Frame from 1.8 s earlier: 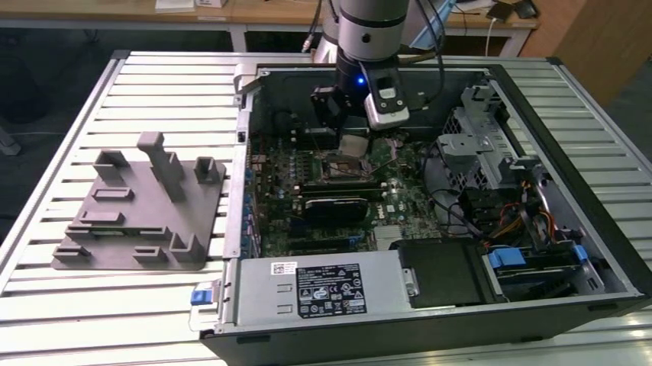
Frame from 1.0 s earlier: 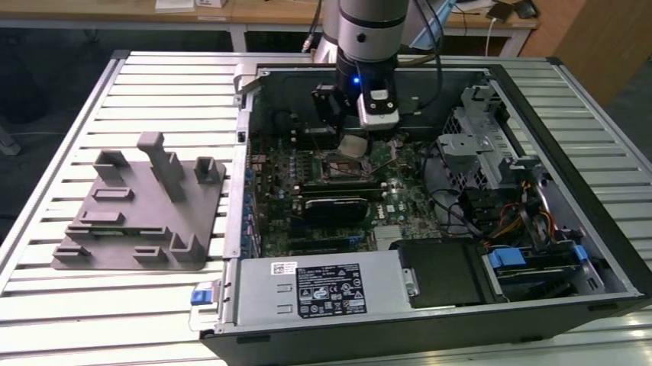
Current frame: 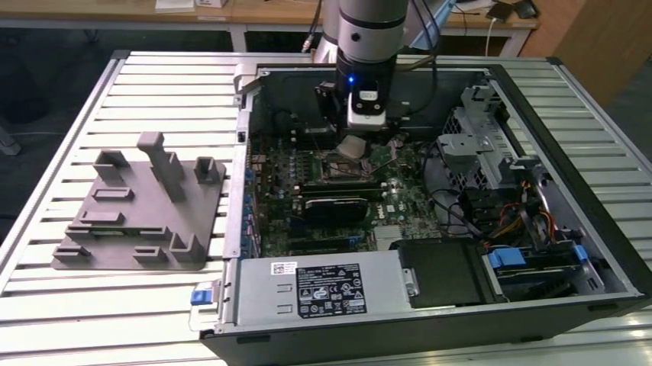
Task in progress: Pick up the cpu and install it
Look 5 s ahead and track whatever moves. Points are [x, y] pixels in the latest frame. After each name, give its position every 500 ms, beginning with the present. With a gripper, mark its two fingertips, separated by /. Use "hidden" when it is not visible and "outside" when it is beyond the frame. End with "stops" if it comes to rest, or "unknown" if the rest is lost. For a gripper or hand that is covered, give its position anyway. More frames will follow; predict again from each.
gripper: [365, 158]/[341, 147] [364, 159]/[342, 147] [363, 160]/[343, 146] [363, 161]/[344, 146] [362, 162]/[344, 146] [361, 163]/[345, 146] [360, 164]/[346, 146] [358, 165]/[347, 146] [357, 166]/[348, 147] stops

